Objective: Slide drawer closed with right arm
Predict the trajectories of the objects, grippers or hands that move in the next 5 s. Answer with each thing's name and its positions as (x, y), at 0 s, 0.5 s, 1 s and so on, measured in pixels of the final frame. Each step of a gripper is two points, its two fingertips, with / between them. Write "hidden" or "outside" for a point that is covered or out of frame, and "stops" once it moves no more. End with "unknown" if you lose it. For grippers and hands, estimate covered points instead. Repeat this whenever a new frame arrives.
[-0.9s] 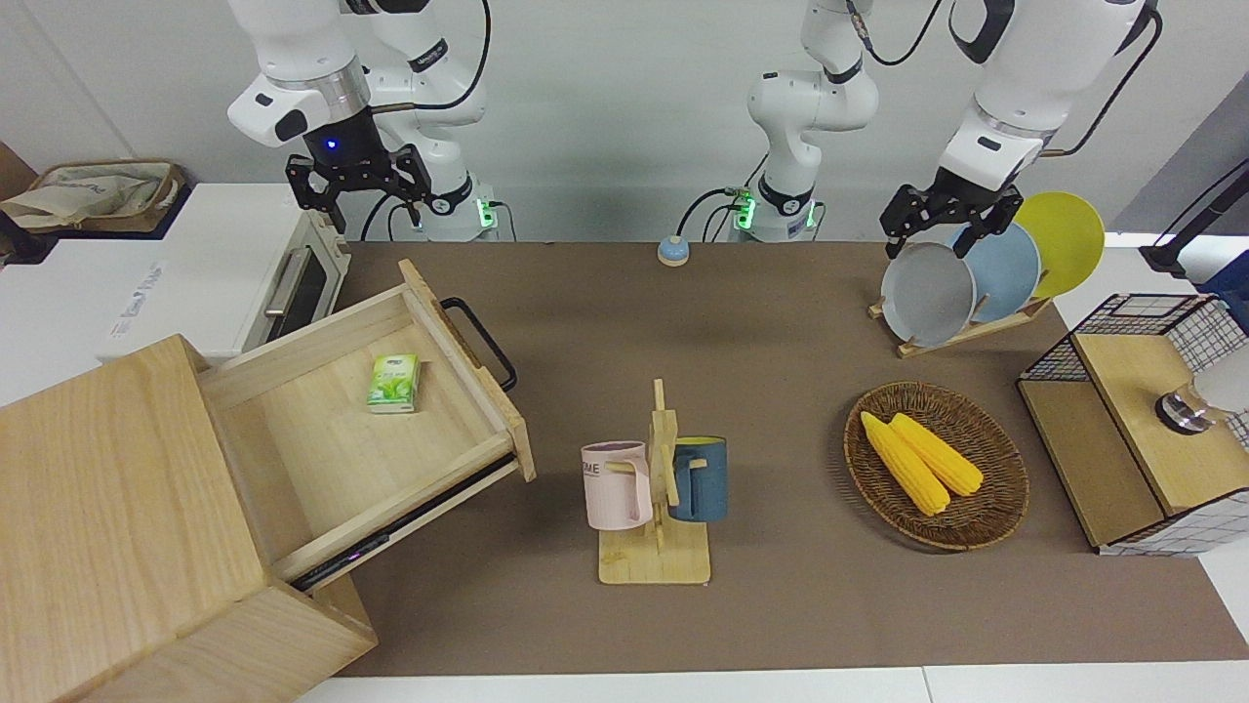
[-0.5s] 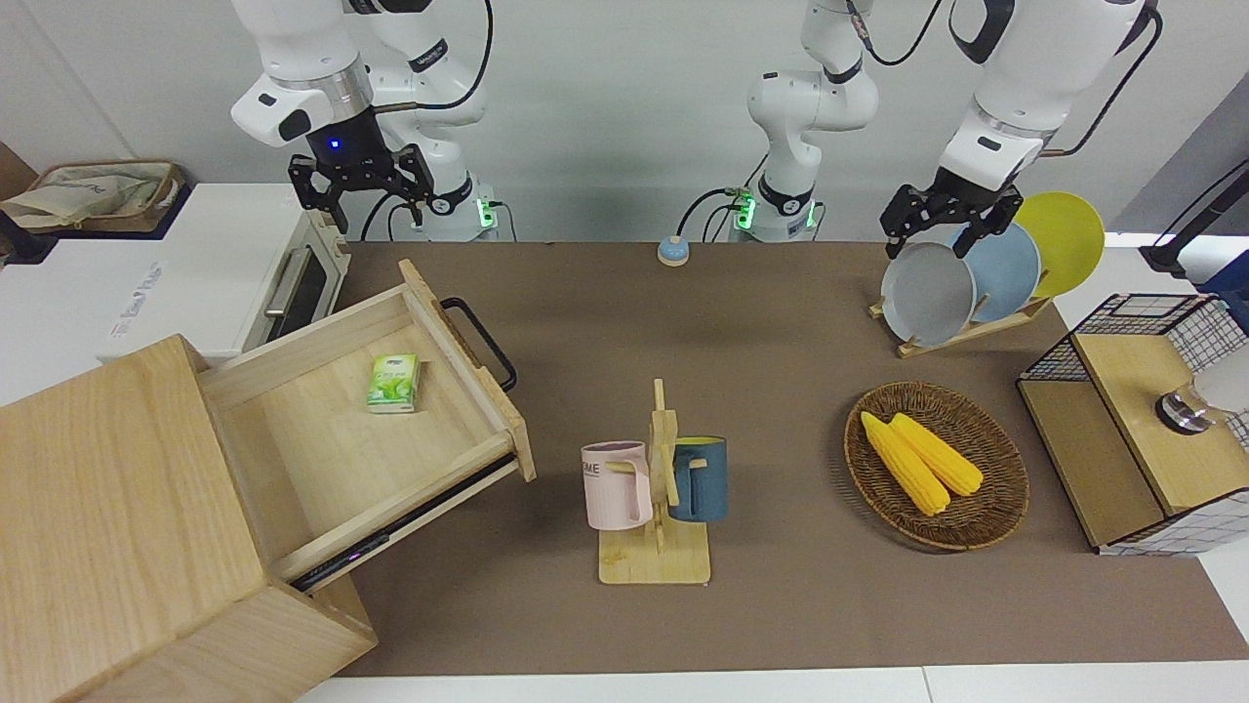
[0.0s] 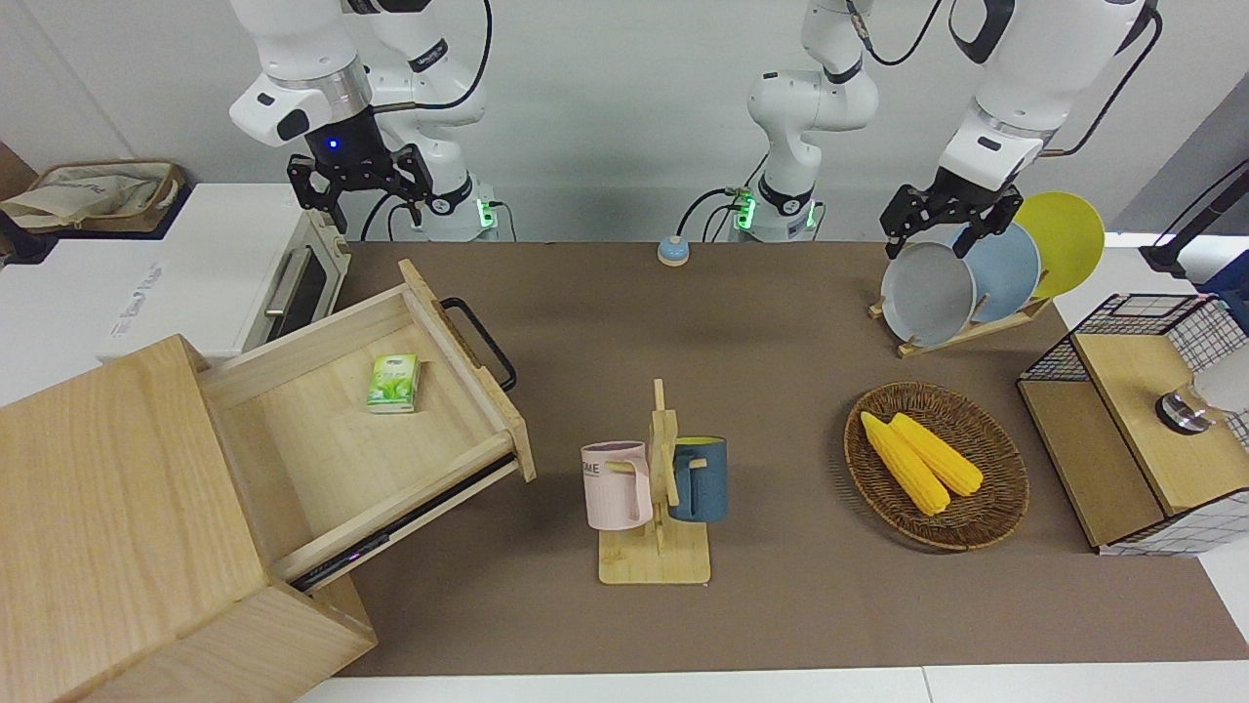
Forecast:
wooden drawer with black handle: (357, 424) (357, 424) (357, 424) (357, 424) (357, 424) (357, 424) (357, 424) (357, 424) (341, 433) (305, 452) (264, 475)
small green box: (392, 383) (392, 383) (392, 383) (392, 383) (392, 383) (392, 383) (392, 383) (392, 383) (376, 391) (340, 410) (298, 431)
left gripper: (343, 232)/(420, 223) (376, 231)/(423, 219) (449, 222)/(474, 212) (524, 213)/(529, 206) (555, 258)/(560, 252) (544, 299)/(550, 293) (520, 337)/(526, 331) (515, 362)/(520, 355) (498, 387)/(503, 379) (463, 409)/(469, 401) (422, 428)/(428, 420)

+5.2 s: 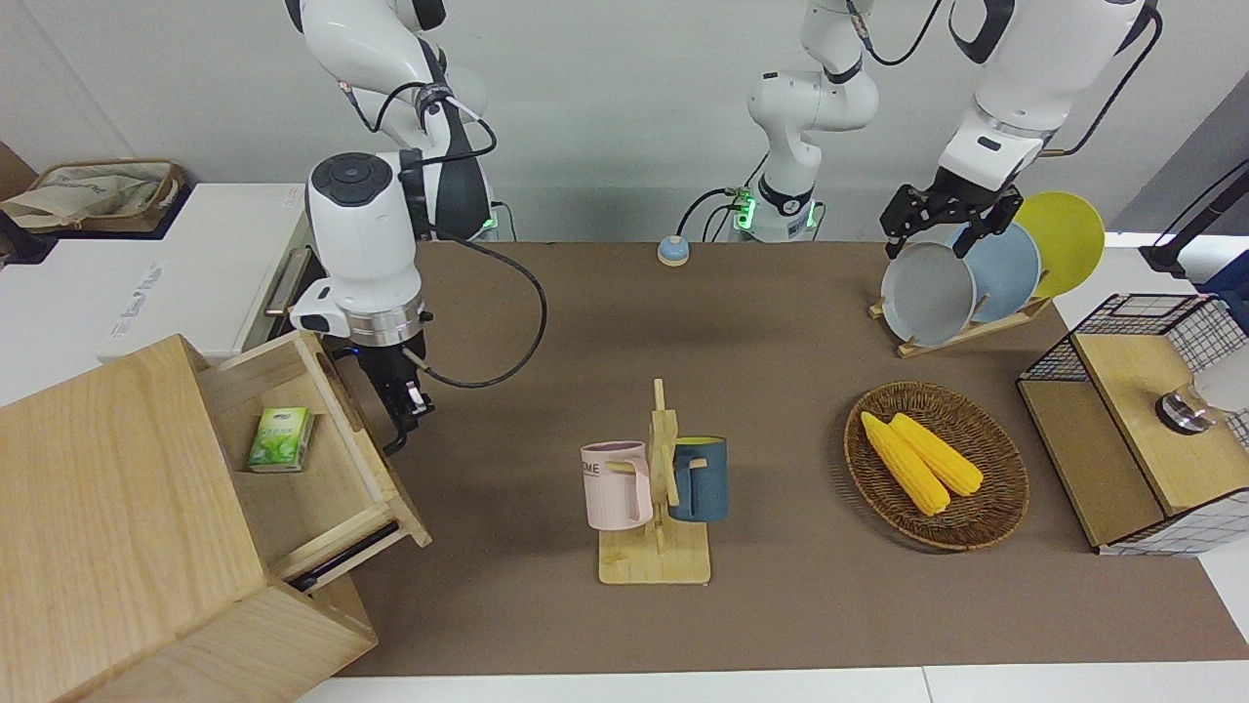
wooden drawer with black handle: (248, 484) (213, 503) (180, 521) (155, 534) stops
small green box: (281, 439) (246, 458) hidden hidden hidden hidden hidden hidden hidden hidden hidden
left gripper: (406, 435)/(412, 428) (368, 445)/(373, 437) (334, 452)/(340, 444) (308, 458)/(313, 450) (303, 459)/(308, 451) (306, 421)/(327, 416) (312, 357)/(359, 356) (319, 294)/(390, 297) (324, 266)/(400, 267) (330, 246)/(406, 244) (335, 227)/(411, 222)

